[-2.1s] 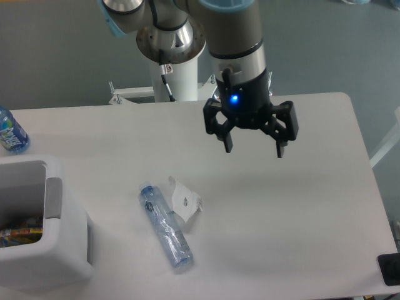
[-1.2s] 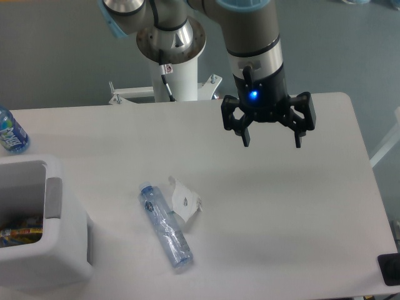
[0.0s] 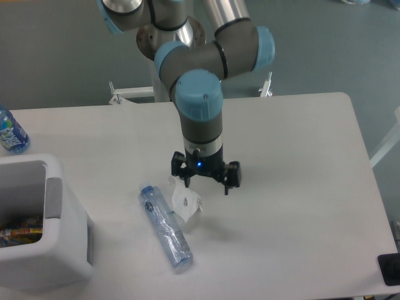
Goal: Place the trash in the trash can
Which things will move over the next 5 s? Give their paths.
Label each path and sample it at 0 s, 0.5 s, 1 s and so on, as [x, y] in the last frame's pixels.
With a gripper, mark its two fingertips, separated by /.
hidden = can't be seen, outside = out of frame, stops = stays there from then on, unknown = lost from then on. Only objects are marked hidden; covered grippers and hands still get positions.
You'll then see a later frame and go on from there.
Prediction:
white crumpled plastic wrapper: [186, 200] [186, 200] [186, 200] [187, 200] [194, 200] [198, 198] [213, 198] [200, 190] [140, 189] [75, 194] [9, 199]
gripper: [224, 191]/[189, 184] [208, 199]/[174, 190] [200, 205]/[166, 198] [198, 209]/[171, 204] [192, 206]/[191, 206] [203, 203]/[203, 203] [230, 199]/[230, 199] [248, 189]/[247, 189] [137, 186]/[135, 185] [33, 188]/[30, 187] outside

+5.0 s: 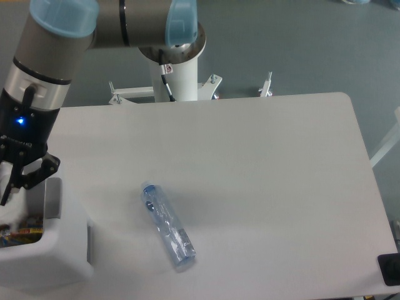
gripper: outside [31, 208]/outside [139, 216]/[82, 210] [194, 222]/[146, 230] [217, 240]/[179, 252] [217, 246]/[182, 258] [207, 248]/[172, 259] [203, 250]/[170, 261] [203, 252]/[170, 263] [199, 253]/[168, 263] [199, 254]/[171, 263]

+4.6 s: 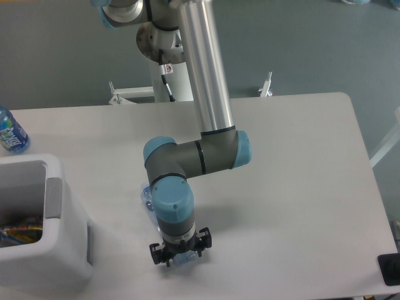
clear empty plastic bottle: [169, 226] [169, 226] [170, 226] [171, 225] [172, 225] [174, 225] [185, 223] [185, 217] [128, 204] [51, 213] [35, 223]
gripper: [199, 254]/[170, 263] [199, 254]/[171, 263] [198, 254]/[173, 262] [196, 255]/[174, 262] [196, 256]/[175, 262] [198, 257]/[177, 264] [227, 263]/[201, 273] [244, 250]/[213, 263] [175, 235]/[135, 243] [70, 255]/[23, 258] [21, 270]/outside

